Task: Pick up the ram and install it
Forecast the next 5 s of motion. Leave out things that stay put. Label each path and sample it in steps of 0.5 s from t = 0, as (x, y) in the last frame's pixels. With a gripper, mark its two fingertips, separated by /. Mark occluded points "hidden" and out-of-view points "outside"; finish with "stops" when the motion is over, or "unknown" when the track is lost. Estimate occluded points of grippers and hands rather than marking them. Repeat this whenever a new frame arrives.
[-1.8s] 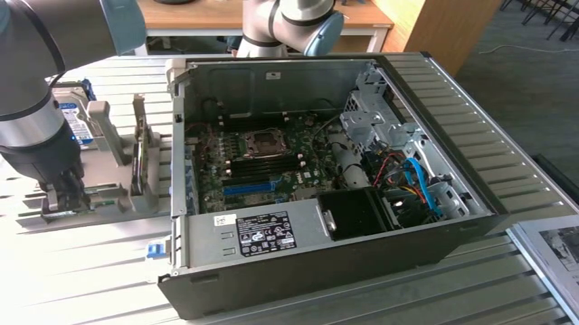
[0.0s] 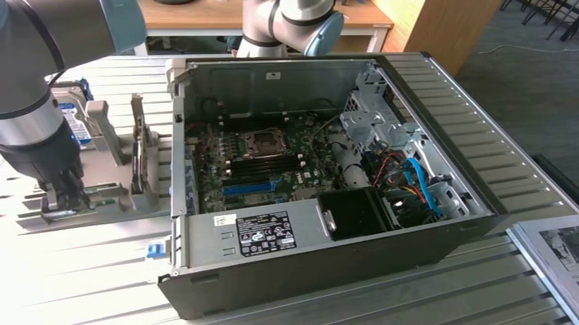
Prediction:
green RAM stick: (69, 213) (68, 211) (66, 210) (65, 208) (64, 206) (63, 205) (62, 204) (61, 202) (60, 200) (57, 197) (55, 195)
robot gripper: (81, 211)/(81, 207) (80, 210)/(80, 205) (79, 208)/(79, 203) (78, 206)/(78, 202) (77, 205)/(77, 200) (76, 203)/(76, 199) (75, 202)/(75, 198) (74, 200)/(74, 196) (73, 199)/(73, 194) (71, 196)/(71, 191) (69, 193)/(70, 189)

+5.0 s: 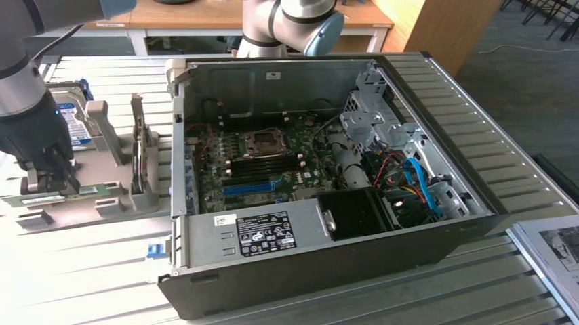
green RAM stick: (55, 195) (53, 192) (50, 190) (48, 187) (46, 184) (43, 181) (41, 178) (38, 175) (36, 172) (34, 169) (31, 166)
robot gripper: (69, 193)/(70, 189) (66, 190)/(67, 186) (64, 187)/(65, 183) (62, 185)/(63, 180) (59, 182)/(60, 177) (57, 179)/(58, 174) (54, 176)/(55, 171) (52, 173)/(53, 168) (50, 170)/(51, 165) (48, 167)/(48, 162) (45, 164)/(46, 159)

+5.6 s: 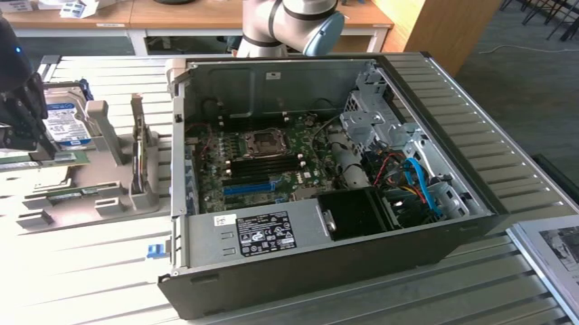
green RAM stick: (28, 162) (26, 160) (23, 157) (21, 154) (18, 151) (16, 147) (13, 144) (11, 141) (9, 139) (7, 136) (4, 133)
robot gripper: (42, 160)/(43, 155) (39, 157)/(41, 152) (37, 153)/(38, 149) (34, 150)/(36, 146) (32, 148)/(34, 143) (29, 145)/(31, 140) (28, 141)/(29, 137) (25, 139)/(27, 134) (23, 136)/(25, 131) (21, 133)/(23, 128) (19, 129)/(20, 125)

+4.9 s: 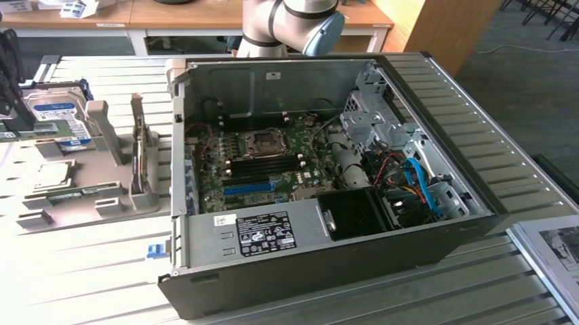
green RAM stick: (5, 134) (2, 130) (1, 128) (1, 126) (0, 125) (0, 123) (2, 123) (5, 122) (13, 122) (20, 122) (26, 121)
robot gripper: (19, 130)/(21, 125) (17, 127)/(19, 123) (15, 125)/(17, 120) (14, 123)/(16, 119) (13, 122)/(15, 118) (12, 121)/(14, 116) (14, 120)/(16, 115) (21, 119)/(23, 115) (29, 119)/(31, 114) (37, 118)/(39, 114) (44, 118)/(46, 114)

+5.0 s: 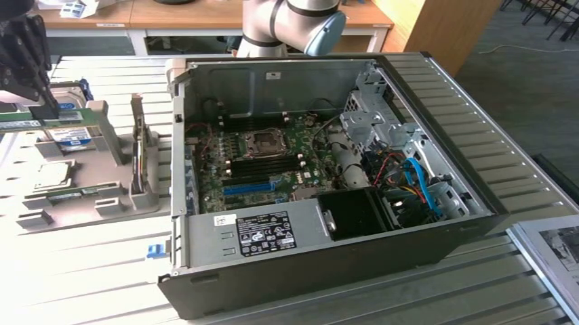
green RAM stick: (26, 121) (33, 121) (40, 120) (48, 120) (56, 120) (64, 119) (74, 118) (83, 118) (93, 117) (102, 116) (112, 116)
robot gripper: (44, 118)/(46, 114) (51, 118)/(53, 113) (58, 117)/(60, 113) (66, 117)/(68, 113) (75, 116)/(77, 112) (83, 116)/(85, 111) (92, 115)/(94, 111) (102, 115)/(103, 110) (111, 114)/(112, 110) (120, 114)/(121, 109) (130, 113)/(131, 108)

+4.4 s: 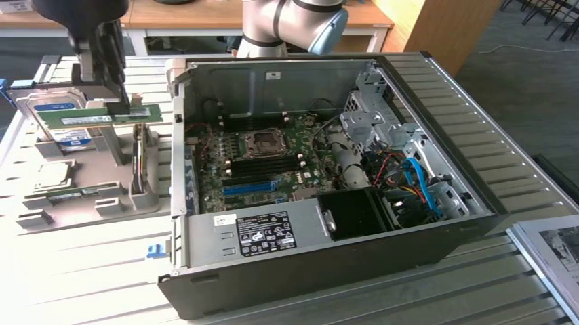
green RAM stick: (100, 116) (110, 116) (120, 115) (130, 114) (140, 114) (149, 113) (157, 113) (165, 112) (174, 112) (182, 111) (191, 111)
robot gripper: (119, 114)/(119, 109) (128, 113)/(129, 109) (138, 112)/(139, 108) (148, 112)/(149, 107) (157, 111)/(158, 107) (166, 111)/(167, 106) (175, 110)/(175, 106) (183, 110)/(183, 105) (192, 109)/(192, 105) (201, 109)/(201, 104) (210, 108)/(210, 104)

